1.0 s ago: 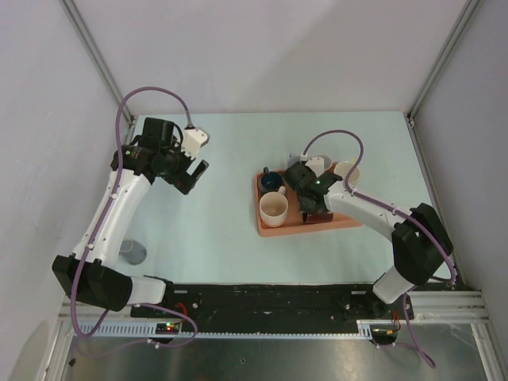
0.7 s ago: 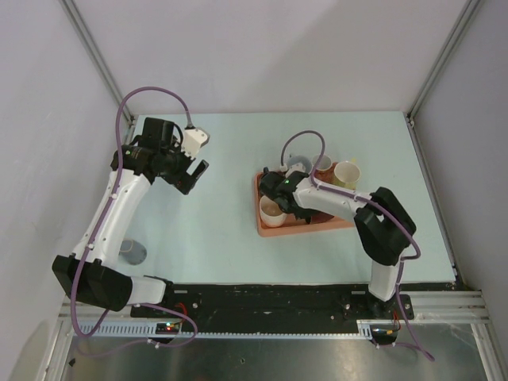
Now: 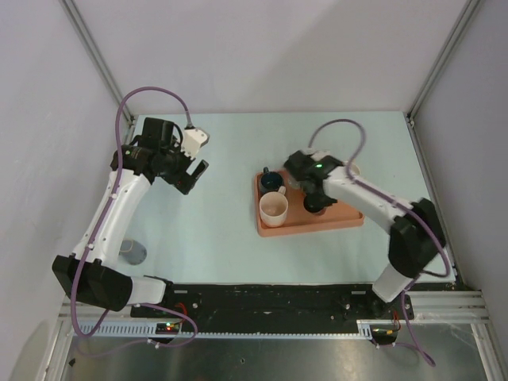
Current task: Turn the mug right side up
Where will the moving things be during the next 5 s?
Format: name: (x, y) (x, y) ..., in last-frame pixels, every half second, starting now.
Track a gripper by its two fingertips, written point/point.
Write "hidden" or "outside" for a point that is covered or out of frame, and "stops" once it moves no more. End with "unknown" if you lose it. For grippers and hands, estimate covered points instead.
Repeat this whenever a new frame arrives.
grey mug: (133, 252) (133, 252) (133, 252) (133, 252) (133, 252) (133, 251) (145, 237) (157, 224) (171, 207) (202, 174) (220, 154)
dark brown mug: (315, 205) (309, 204) (299, 205) stops
robot's left gripper: (170, 167)/(193, 185) (169, 168)/(191, 186) (168, 170)/(190, 188) (119, 200)/(143, 211) (117, 238)/(143, 246) (126, 235)/(133, 260) (129, 241)/(130, 257) (136, 236)/(141, 249) (164, 200)/(174, 208) (200, 156)/(210, 166) (211, 148)/(219, 161)
robot's right gripper: (327, 204)/(327, 204) (316, 208)/(316, 208) (305, 206)/(312, 207) (298, 187)/(321, 188) (295, 185)/(321, 185) (297, 192)/(324, 190) (297, 192)/(324, 190) (297, 192)/(324, 190) (284, 187)/(310, 185) (240, 150)/(260, 155) (221, 139)/(227, 147)

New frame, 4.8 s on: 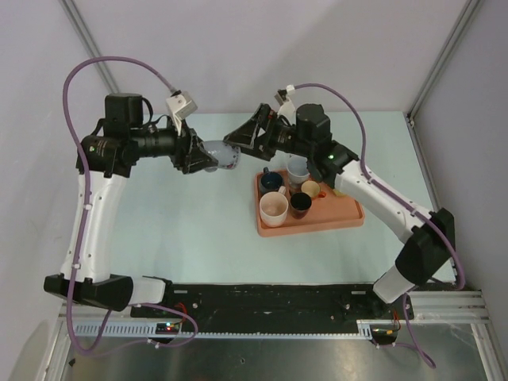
grey mug: (220, 155) (220, 153) (223, 151) (226, 148) hidden (345, 202) (339, 197) (337, 202) stops
robot's left gripper: (210, 149)/(218, 161) (210, 146)/(218, 159) (214, 145)/(221, 157) (218, 143)/(224, 157) (196, 132)/(217, 151) (186, 143)/(209, 159) (179, 146)/(204, 162) (177, 145)/(201, 162) (184, 153)/(207, 169) (172, 176)/(199, 180) (167, 190)/(193, 191)
robot's right gripper: (225, 139)/(238, 149) (223, 138)/(226, 147) (224, 140)/(229, 154) (225, 139)/(225, 140) (273, 141)/(274, 142) (335, 206)/(337, 206) (327, 196)/(328, 196) (324, 203)/(327, 203) (317, 185)/(345, 186) (383, 186)/(411, 200) (384, 205)/(411, 219)

